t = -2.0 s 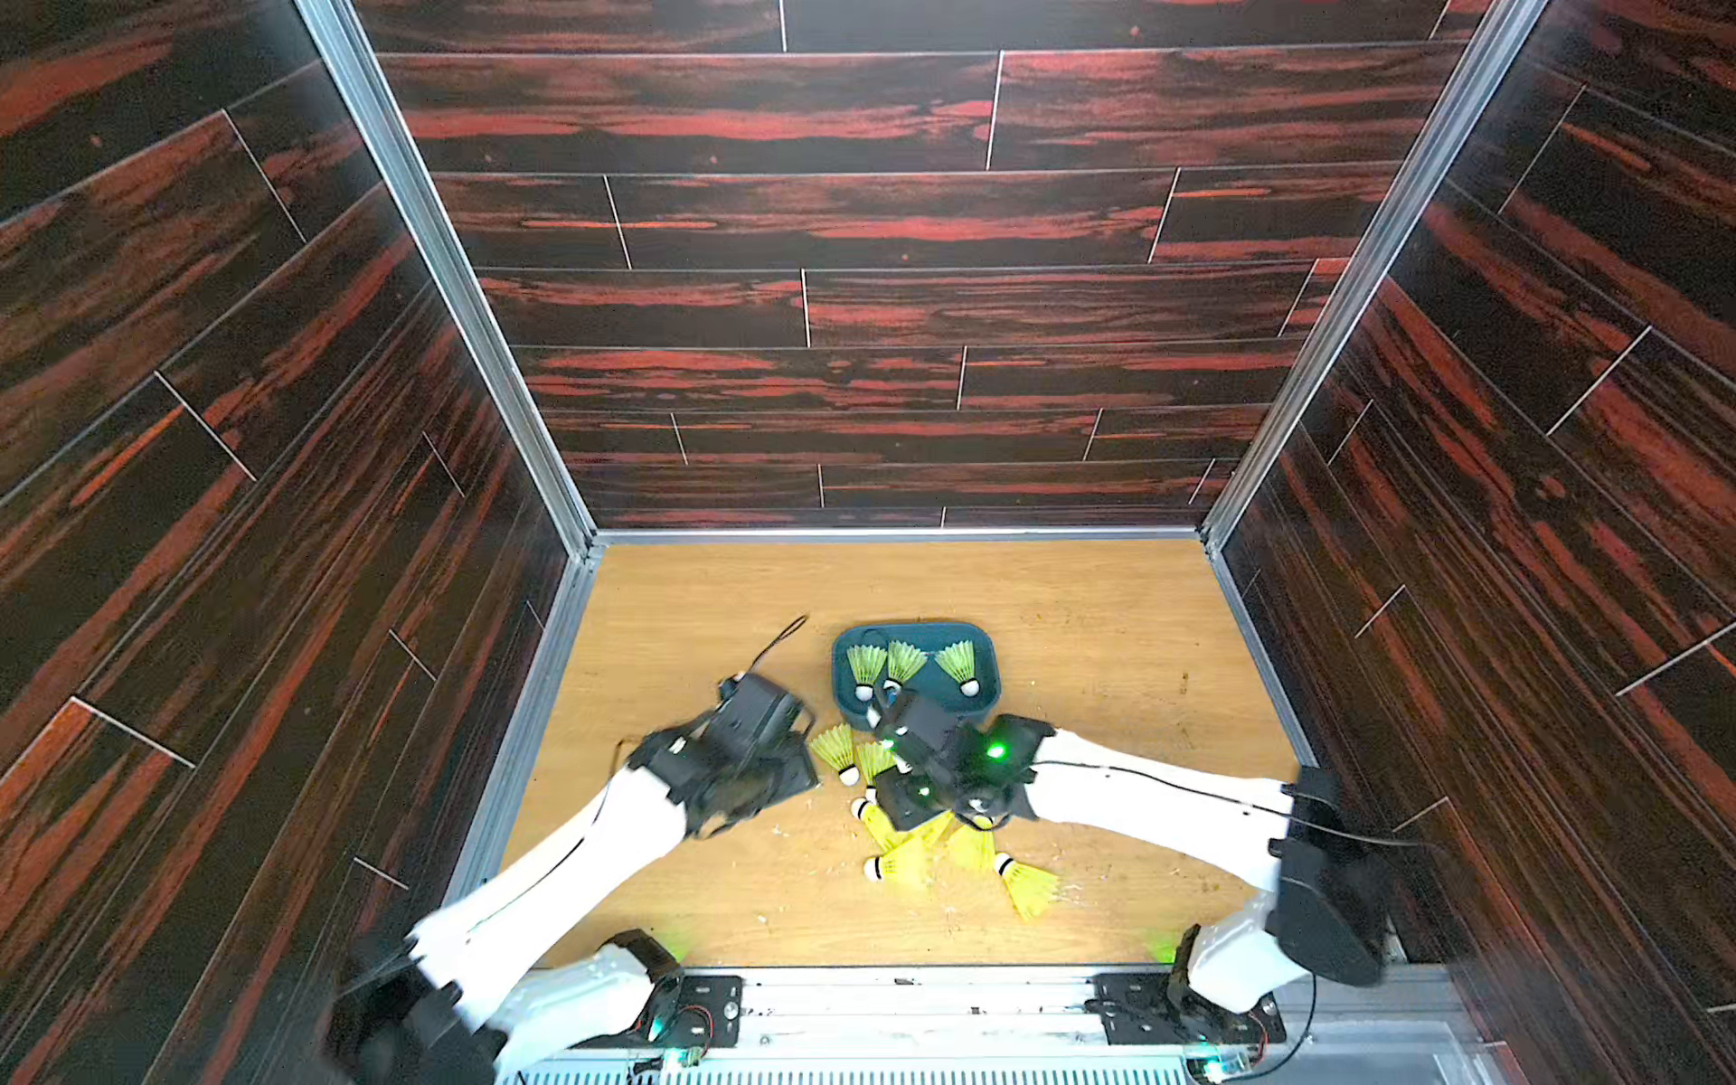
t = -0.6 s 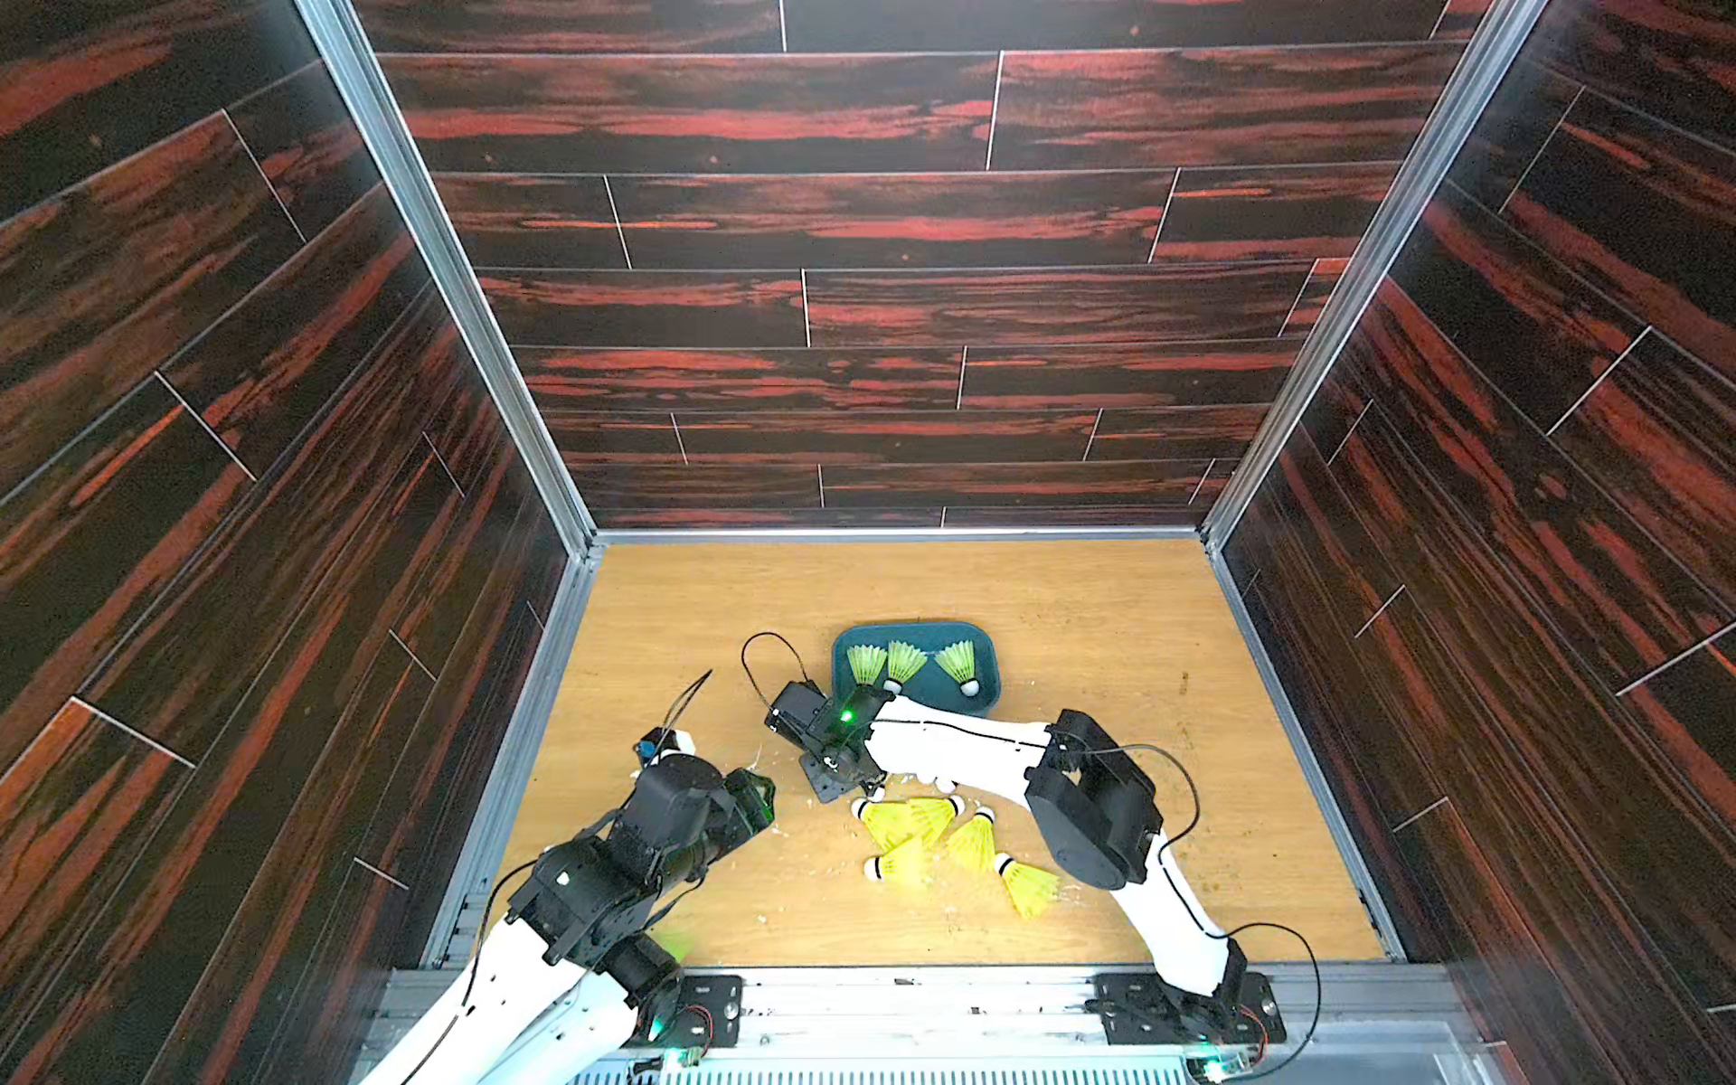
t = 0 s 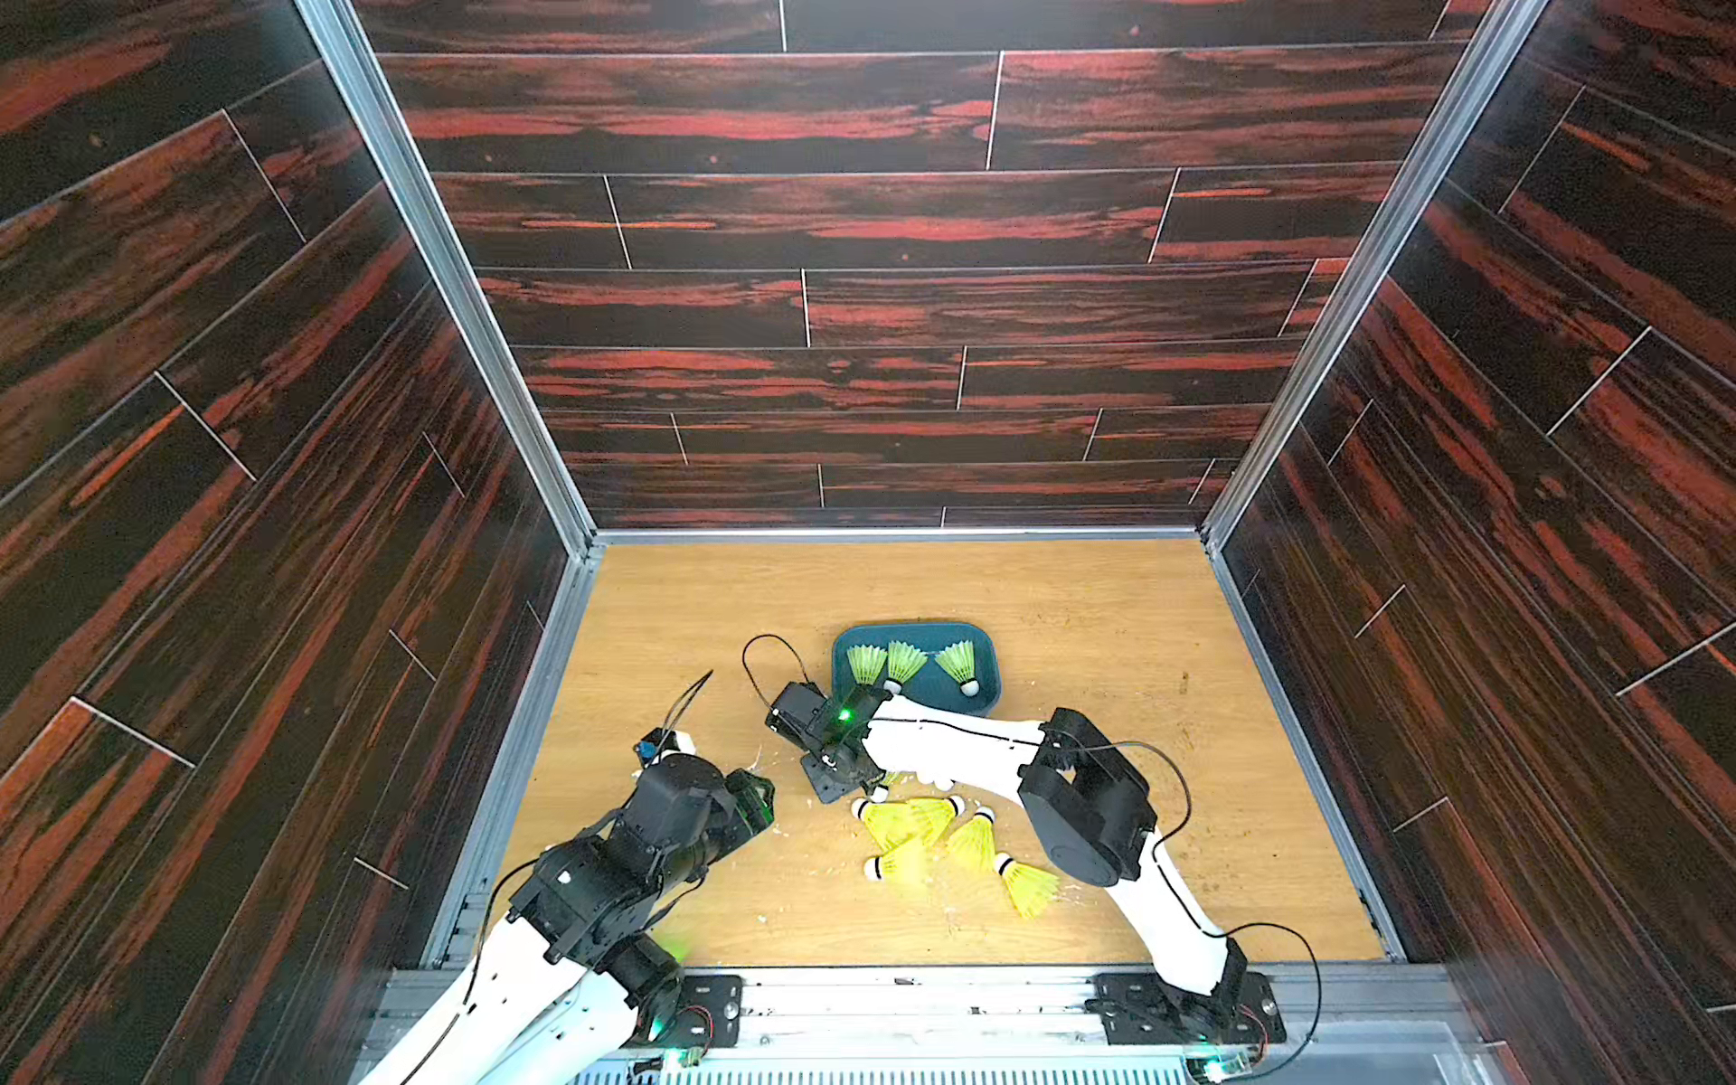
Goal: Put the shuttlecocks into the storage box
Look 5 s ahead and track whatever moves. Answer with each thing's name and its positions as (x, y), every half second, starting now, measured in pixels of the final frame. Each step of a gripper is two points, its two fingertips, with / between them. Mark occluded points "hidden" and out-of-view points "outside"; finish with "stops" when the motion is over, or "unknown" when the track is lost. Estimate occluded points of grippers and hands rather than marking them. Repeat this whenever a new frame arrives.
yellow shuttlecock: hidden hidden (836, 734) (914, 648) hidden (941, 681) stops
robot's left gripper: (726, 818)/(770, 789) (729, 818)/(773, 789) (735, 784)/(780, 759) (810, 693)/(854, 672) (829, 685)/(870, 666) (846, 682)/(886, 665) stops
robot's right gripper: (826, 769)/(854, 755) (836, 765)/(850, 758) (835, 740)/(851, 733) (925, 663)/(941, 661) (932, 679)/(947, 677) (935, 684)/(950, 682) (932, 678)/(947, 677) (932, 683)/(949, 682) (926, 682)/(953, 681) stops

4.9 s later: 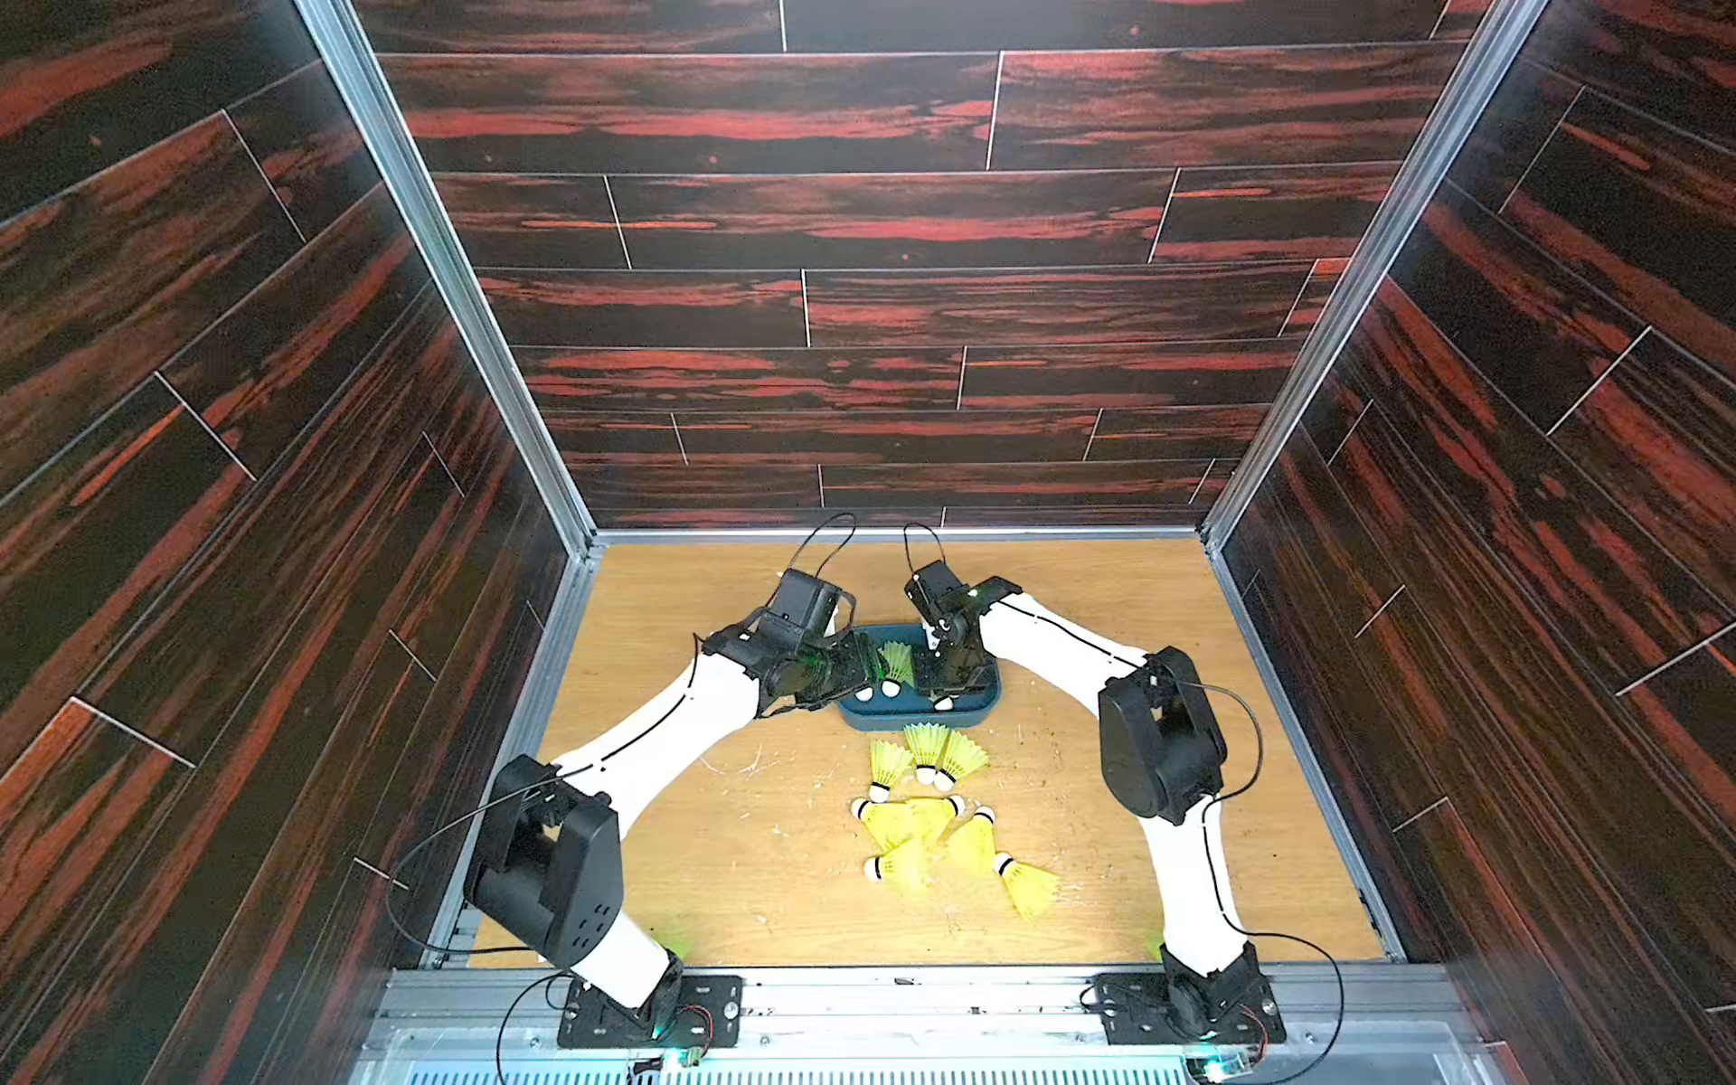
robot's left gripper: (848, 684)/(886, 668) (848, 684)/(886, 668) (848, 684)/(886, 668) (848, 684)/(886, 668) (848, 684)/(887, 668) (848, 684)/(887, 669) (843, 711)/(883, 708) (857, 791)/(882, 817) (872, 857)/(885, 894) stops
robot's right gripper: (919, 682)/(950, 681) (922, 682)/(945, 682) (932, 683)/(946, 685) (928, 684)/(947, 688) (924, 674)/(953, 681) (921, 649)/(983, 659) (958, 698)/(1022, 695) (966, 771)/(1018, 757) (965, 819)/(1014, 797) (980, 837)/(1029, 822) (982, 841)/(1032, 827)

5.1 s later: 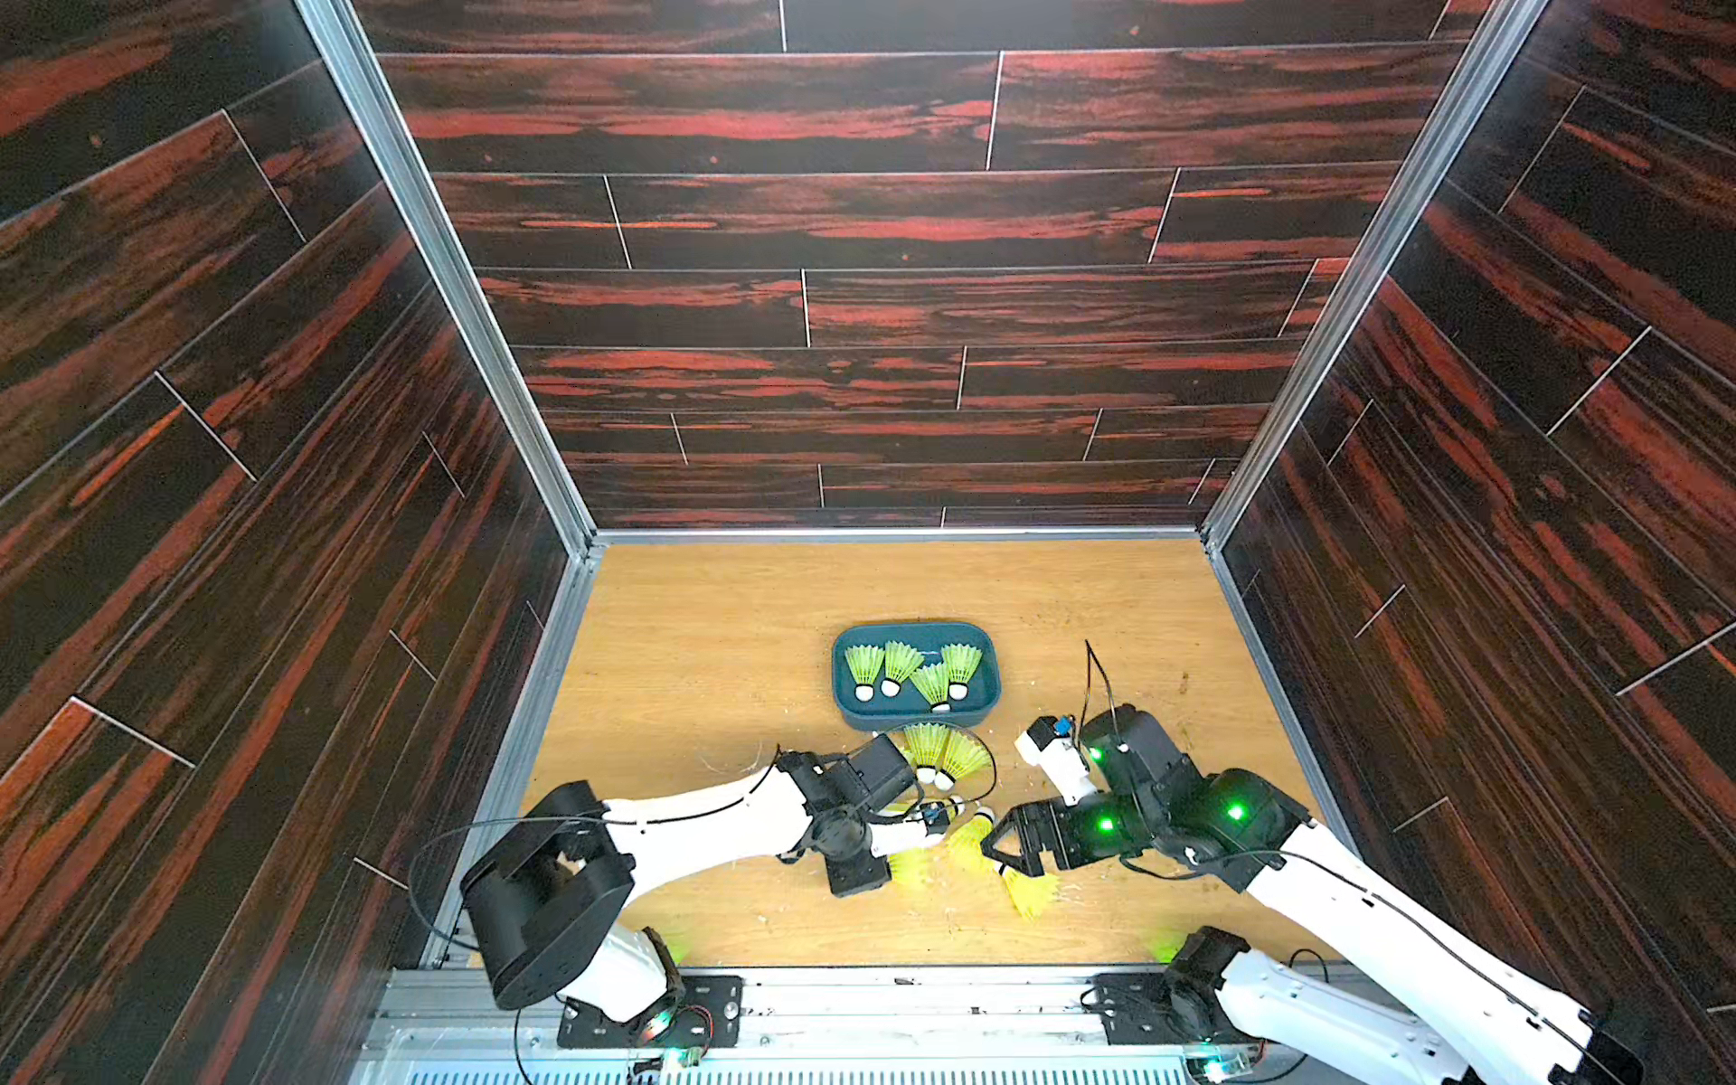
yellow shuttlecock: (898, 865) (900, 865) (899, 862) (892, 804) (876, 683) (889, 653) (898, 663) (901, 669) stops
robot's left gripper: (869, 854)/(877, 887) (877, 854)/(883, 885) (878, 861)/(883, 881) (876, 836)/(884, 856) (865, 698)/(882, 705) (882, 673)/(899, 673) (886, 685)/(902, 683) (884, 686)/(901, 684) (889, 698)/(906, 696) stops
robot's right gripper: (984, 844)/(1034, 830) (983, 846)/(1033, 835) (982, 845)/(1032, 834) (979, 770)/(1034, 760) (977, 656)/(1037, 659) (954, 636)/(1012, 647) (943, 642)/(1000, 652) (938, 653)/(993, 662) stops

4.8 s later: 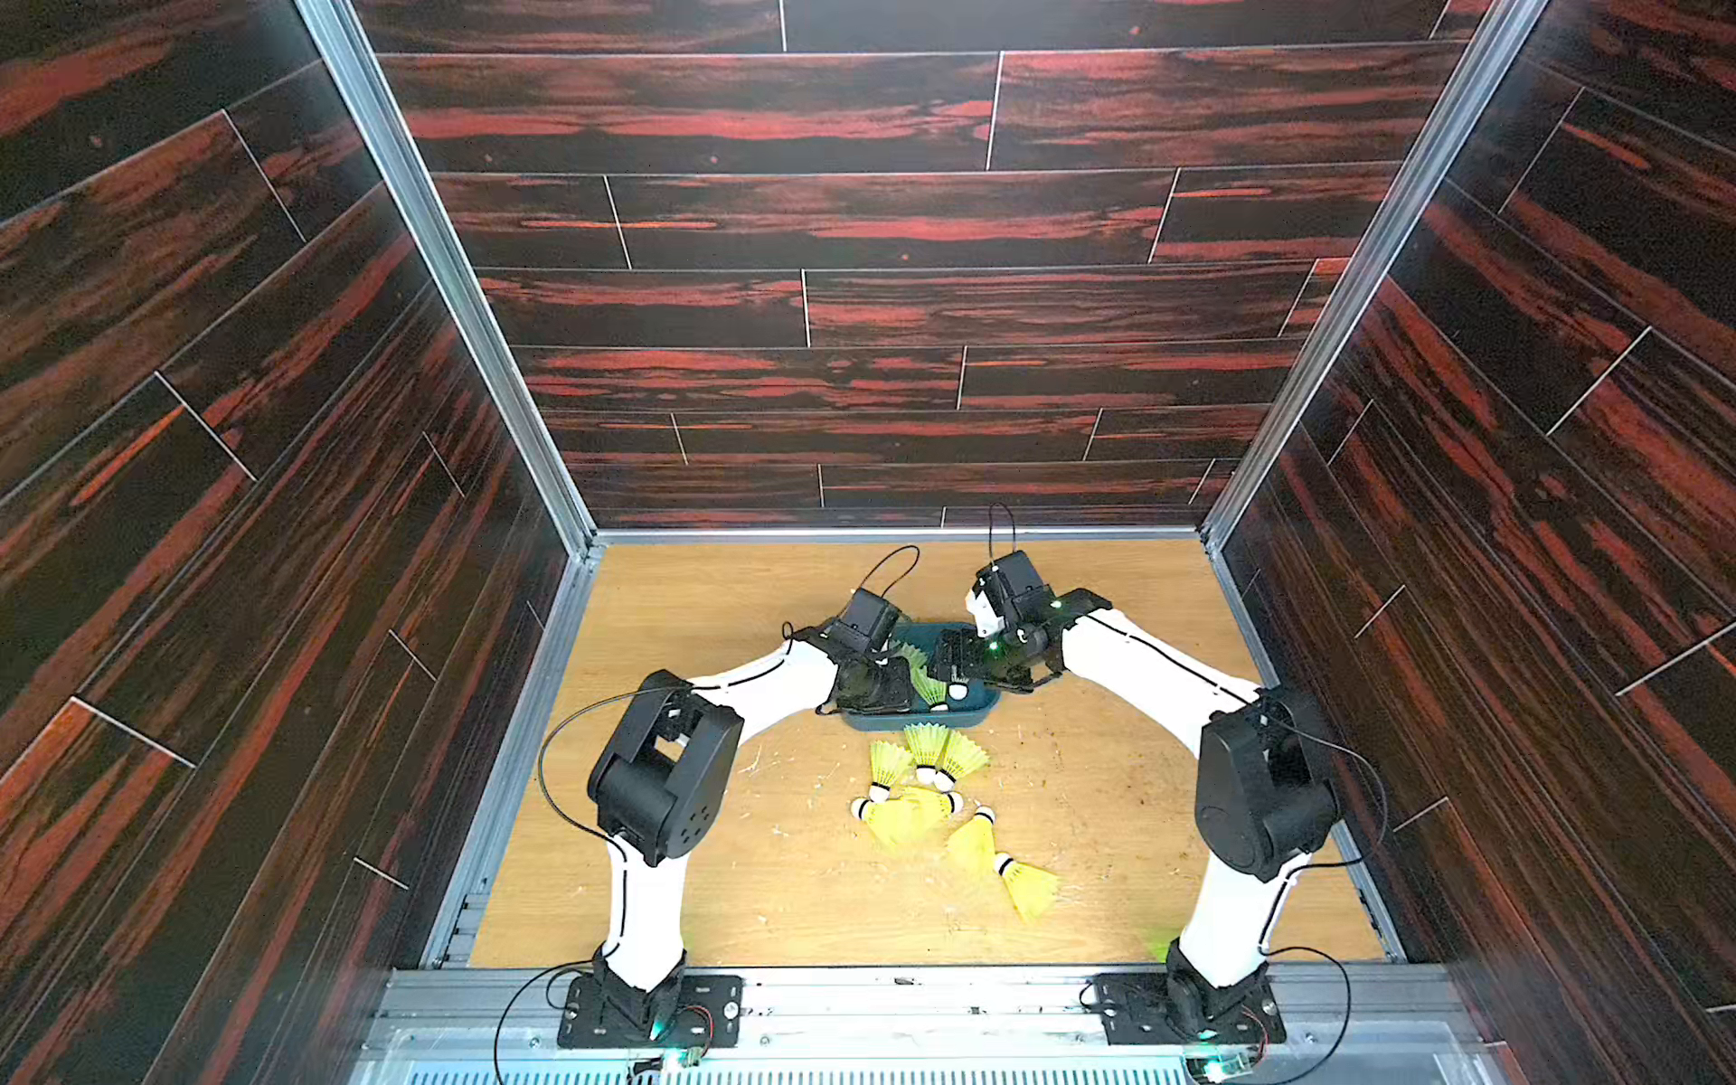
yellow shuttlecock: (1025, 884) (1025, 884) (1025, 884) (1025, 884) (1025, 884) (1025, 884) (1025, 884) hidden (1027, 850) stops
yellow shuttlecock: (974, 841) (974, 841) (974, 841) (974, 841) (974, 841) (974, 841) (974, 841) (983, 831) (999, 818) (996, 809) (990, 803)
robot's left gripper: (885, 700)/(914, 696) (877, 698)/(911, 694) (878, 675)/(905, 672) (869, 666)/(907, 663) (856, 695)/(896, 699) (875, 741)/(912, 754) (878, 784)/(914, 808) (879, 782)/(914, 805) (881, 780)/(917, 802) (884, 779)/(921, 799) (892, 809)/(926, 823)
robot's right gripper: (931, 664)/(985, 672) (932, 663)/(986, 671) (935, 657)/(989, 665) (946, 660)/(1001, 668) (958, 721)/(1013, 721) (964, 816)/(1014, 816) (951, 882)/(1007, 903) (970, 838)/(1018, 885) (988, 801)/(1028, 846) (990, 835)/(1037, 871) (1001, 842)/(1031, 866)

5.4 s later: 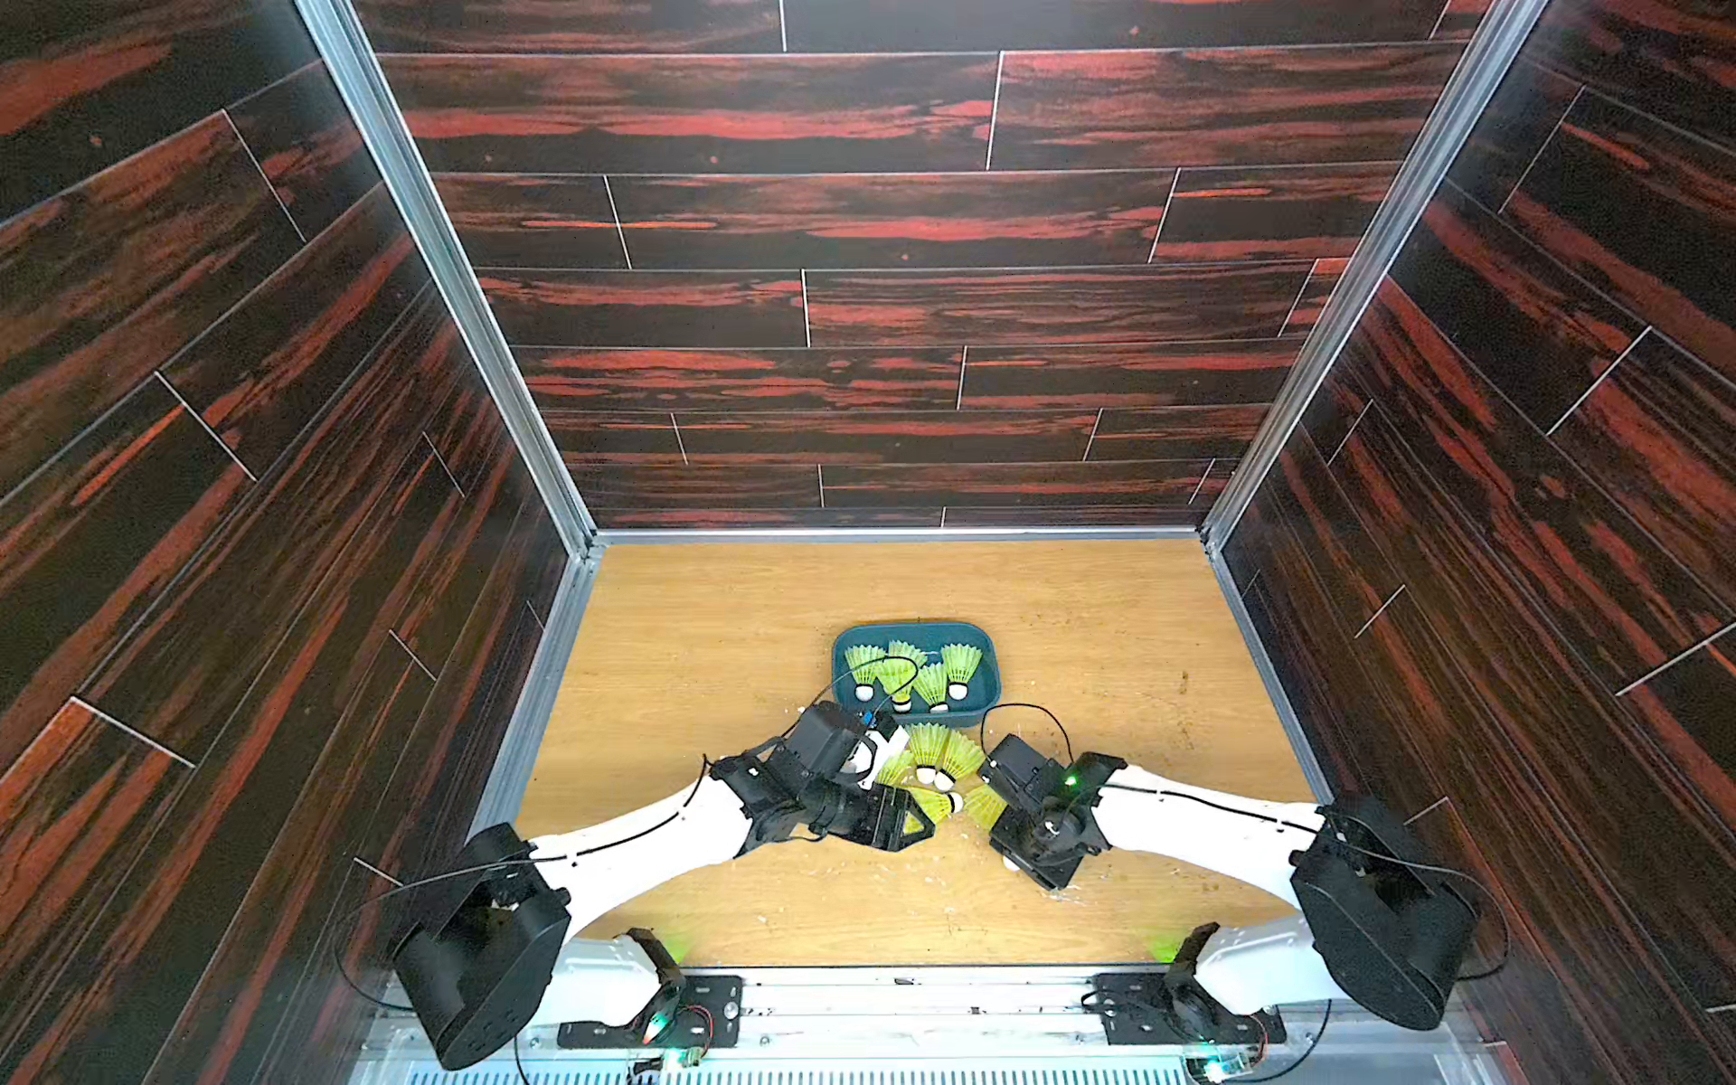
yellow shuttlecock: (1031, 849) hidden hidden hidden hidden hidden hidden hidden (974, 692) stops
robot's left gripper: (898, 823)/(932, 831) (897, 817)/(931, 823) (859, 741)/(893, 736) (854, 692)/(888, 678) (866, 677)/(898, 662) (870, 679)/(901, 664) (874, 680)/(905, 666) (879, 681)/(911, 667) (880, 680)/(912, 666) (872, 681)/(905, 670) (840, 706)/(874, 715)
robot's right gripper: (1004, 844)/(1029, 864) (1012, 846)/(1027, 858) (996, 732)/(1014, 740) (970, 679)/(988, 681) (958, 677)/(974, 677) (957, 681)/(973, 681) (960, 685)/(976, 685) (961, 689)/(987, 689) (962, 691)/(993, 691) (957, 660)/(996, 661) (964, 668)/(1028, 672)

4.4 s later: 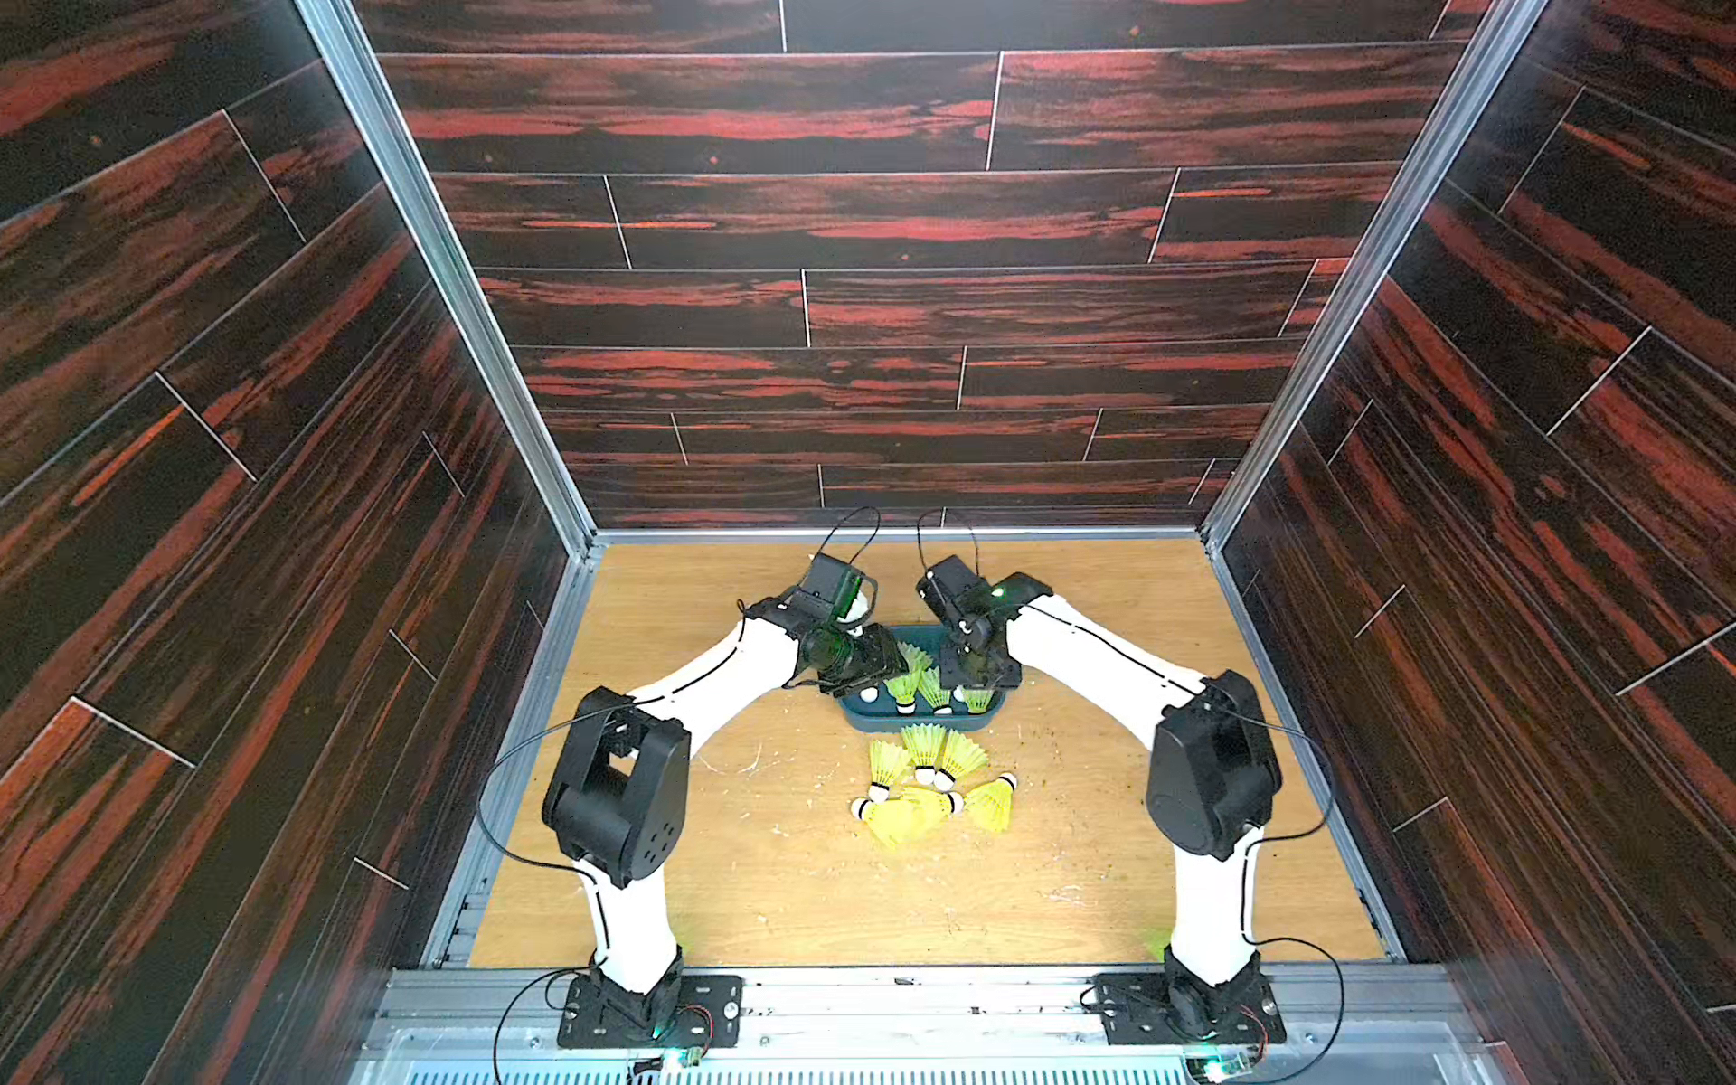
robot's left gripper: (875, 682)/(908, 669) (847, 694)/(883, 698) (824, 770)/(846, 801) (839, 790)/(850, 830) (854, 799)/(859, 839) (860, 796)/(862, 837) (868, 810)/(868, 840) (871, 819)/(871, 851) (875, 821)/(875, 850) (878, 827)/(878, 846) (869, 800)/(873, 821)
robot's right gripper: (957, 667)/(994, 668) (963, 654)/(1020, 659) (970, 757)/(1027, 753) (960, 797)/(1009, 789) (958, 808)/(1004, 799) (967, 811)/(1014, 802) (978, 803)/(1026, 798) (986, 796)/(1035, 794) (993, 793)/(1041, 793) (995, 793)/(1044, 794) (992, 759)/(1041, 762)

